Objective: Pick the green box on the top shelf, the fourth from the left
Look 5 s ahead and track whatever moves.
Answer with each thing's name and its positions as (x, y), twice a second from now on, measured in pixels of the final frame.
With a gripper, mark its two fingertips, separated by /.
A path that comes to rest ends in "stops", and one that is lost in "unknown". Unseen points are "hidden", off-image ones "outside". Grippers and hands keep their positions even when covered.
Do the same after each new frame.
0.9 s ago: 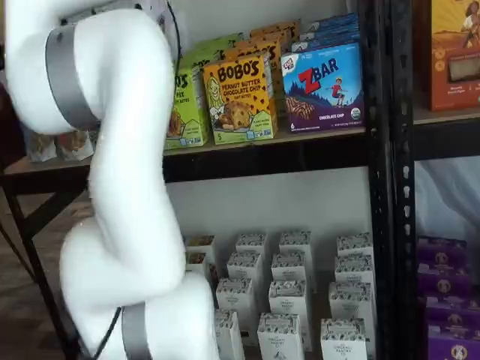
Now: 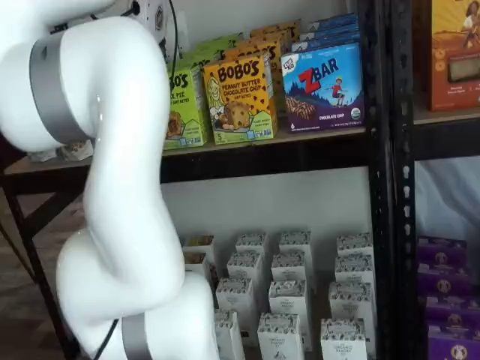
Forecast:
robot gripper: (113, 79)/(144, 76) (119, 83)/(149, 79) (133, 88)/(159, 85) (145, 93)/(169, 90) (149, 96)/(173, 93) stops

